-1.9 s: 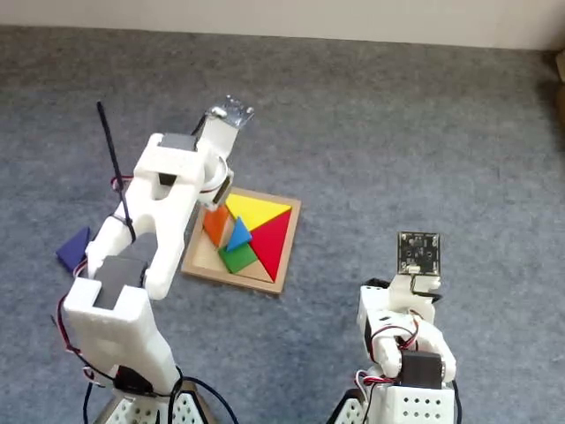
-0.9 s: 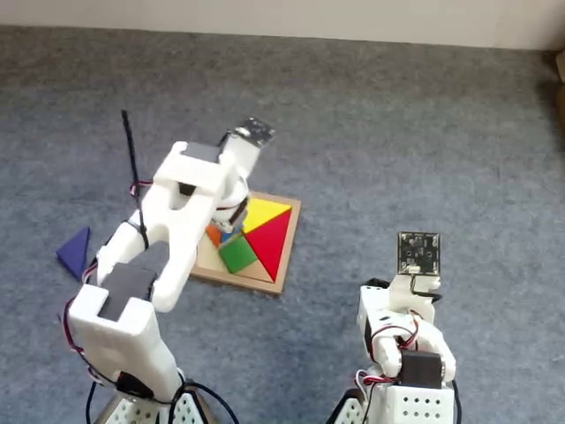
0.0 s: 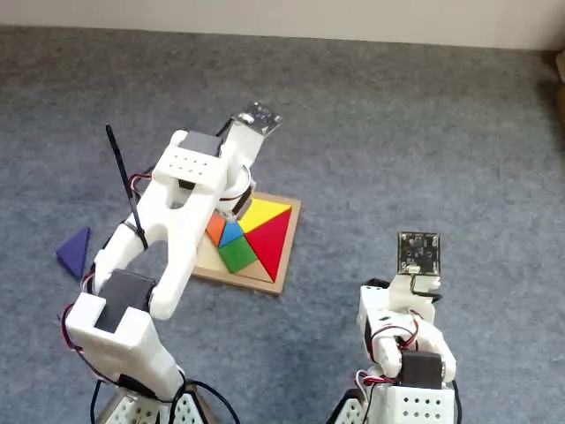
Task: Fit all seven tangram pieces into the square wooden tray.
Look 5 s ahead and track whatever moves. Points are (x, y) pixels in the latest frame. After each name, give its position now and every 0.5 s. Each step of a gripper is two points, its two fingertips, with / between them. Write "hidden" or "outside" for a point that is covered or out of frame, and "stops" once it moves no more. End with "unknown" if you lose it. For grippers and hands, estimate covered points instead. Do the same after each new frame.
purple triangle: (75, 253) hidden (75, 253) (75, 253) (75, 253) (76, 253) (85, 255) (88, 256) (88, 256) (88, 256) (95, 255)
left gripper: (222, 218)/(229, 222) (188, 216)/(200, 220) (106, 229)/(137, 234) (59, 244)/(99, 249) (62, 251)/(101, 259) (64, 252)/(98, 261) (71, 252)/(97, 261) (88, 239)/(103, 244) (86, 240)/(107, 245) (79, 246)/(111, 253) (81, 249)/(119, 256)

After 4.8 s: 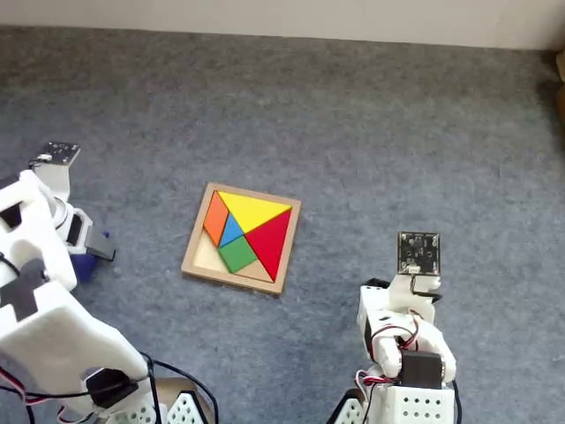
purple triangle: (88, 256) (106, 253) (124, 250) (177, 256) (201, 258) (206, 259) (209, 258) (209, 258) (209, 258) (209, 254) (208, 253)
left gripper: (74, 250)/(113, 257) (92, 246)/(127, 255) (109, 243)/(141, 253) (159, 250)/(193, 256) (183, 251)/(206, 254) (185, 257)/(217, 256) (185, 270)/(244, 261) (185, 271)/(225, 267) (180, 270)/(198, 269) (193, 263)/(204, 262) (190, 260)/(200, 260)

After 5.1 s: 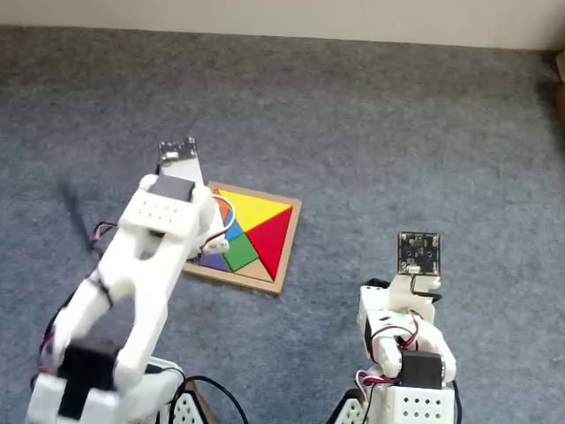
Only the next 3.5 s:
left gripper: (188, 260)/(199, 260) (184, 252)/(194, 250) (183, 228)/(192, 226) (180, 225)/(187, 222) (176, 251)/(183, 249) (175, 279)/(182, 278) (171, 298)/(178, 299) (171, 298)/(178, 299)

